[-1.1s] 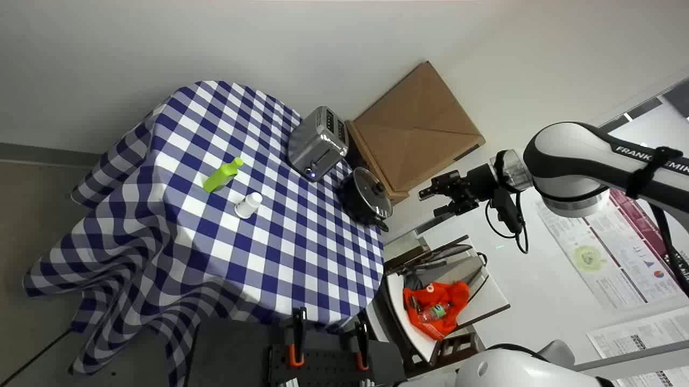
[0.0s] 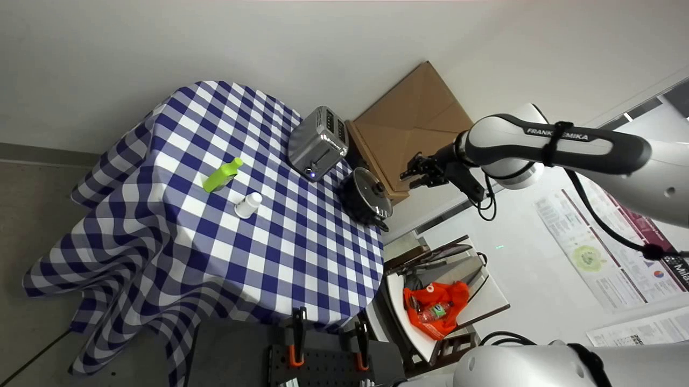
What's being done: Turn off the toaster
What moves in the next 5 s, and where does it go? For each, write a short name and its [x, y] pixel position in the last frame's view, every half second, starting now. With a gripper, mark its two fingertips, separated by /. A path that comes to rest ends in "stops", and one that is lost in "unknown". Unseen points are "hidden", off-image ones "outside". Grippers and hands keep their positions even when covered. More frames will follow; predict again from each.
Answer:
gripper: [410, 185]/[401, 178] [376, 173]/[376, 173] [356, 174]/[356, 174] [341, 182]/[341, 182] [329, 188]/[328, 188] [319, 182]/[319, 182] [318, 184]/[318, 184] [317, 180]/[317, 180] stops

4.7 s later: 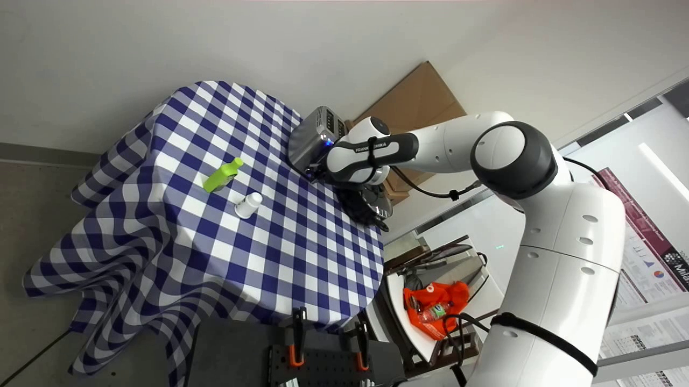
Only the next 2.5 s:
gripper: [312, 181]/[312, 181] [312, 178]/[312, 178] [311, 176]/[311, 176] [311, 181]/[311, 181] [348, 174]/[347, 174] [362, 176]/[362, 175]

